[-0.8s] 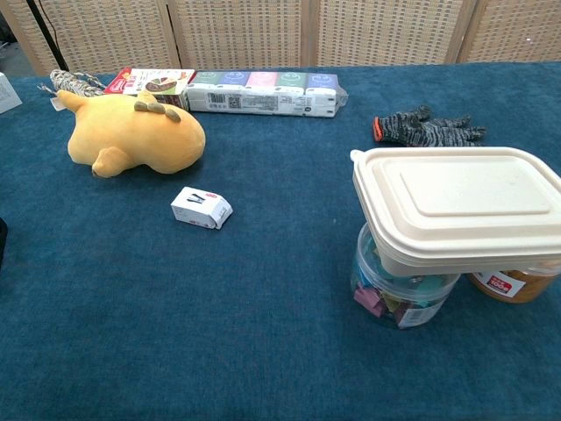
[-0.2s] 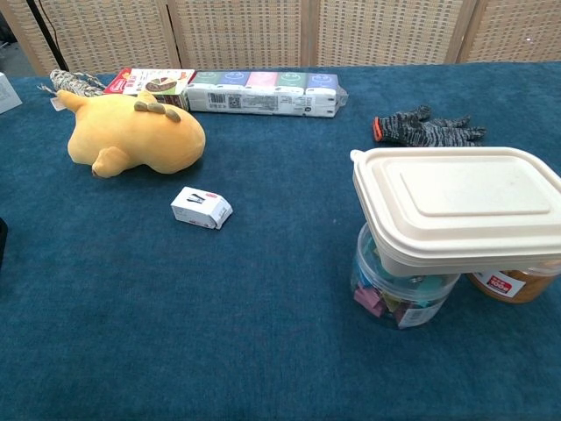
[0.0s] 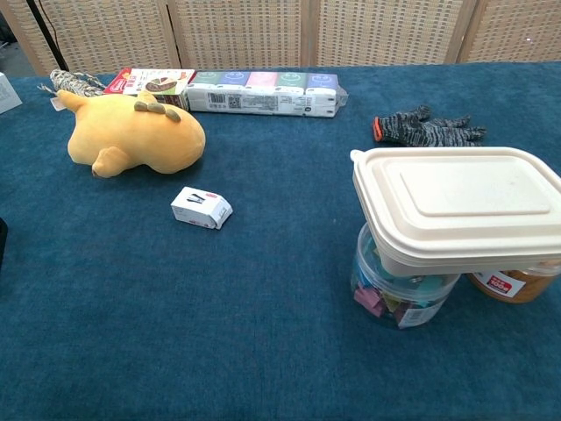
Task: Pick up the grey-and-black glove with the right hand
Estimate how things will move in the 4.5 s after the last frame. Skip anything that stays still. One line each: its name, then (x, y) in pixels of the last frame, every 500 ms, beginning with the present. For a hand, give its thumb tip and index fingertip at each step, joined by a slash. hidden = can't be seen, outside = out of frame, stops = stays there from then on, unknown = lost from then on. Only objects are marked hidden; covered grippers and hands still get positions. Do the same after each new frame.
grey-and-black knit glove: (428, 131) (428, 131) (428, 131) (428, 131) (432, 134) (435, 128) (418, 113) (378, 100) (335, 93) (317, 91)
right robot hand: outside (508, 134)/(491, 60) (468, 143)/(446, 83) (450, 147)/(424, 99) (432, 144)/(425, 118) (420, 132)/(421, 115) (400, 111)/(400, 94) (359, 98)/(359, 78) (315, 91)/(317, 69) (299, 88)/(303, 68)
left robot hand: outside outside outside outside outside outside outside outside (113, 158)/(195, 55) (142, 163)/(227, 64)

